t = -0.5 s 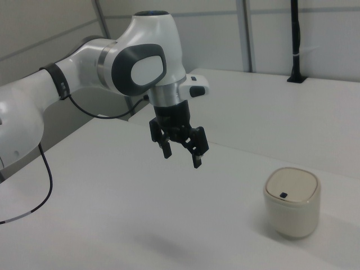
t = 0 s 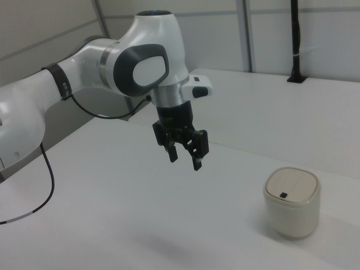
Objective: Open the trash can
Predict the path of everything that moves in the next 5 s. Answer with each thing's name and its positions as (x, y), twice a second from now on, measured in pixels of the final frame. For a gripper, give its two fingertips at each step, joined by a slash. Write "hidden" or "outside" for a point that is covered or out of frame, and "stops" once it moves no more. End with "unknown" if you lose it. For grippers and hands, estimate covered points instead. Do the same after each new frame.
small beige trash can: (292, 202) (292, 202) (292, 202) (293, 202) (293, 202) (294, 199) (294, 197) stops
gripper: (199, 168)/(176, 161) (209, 164)/(200, 161) (251, 172)/(251, 172) (288, 190)/(287, 190) (291, 192)/(291, 192) (282, 181)/(282, 181) (266, 179)/(251, 172) (230, 158)/(201, 149) (204, 156)/(176, 148) (196, 151)/(168, 144) (194, 151)/(167, 144)

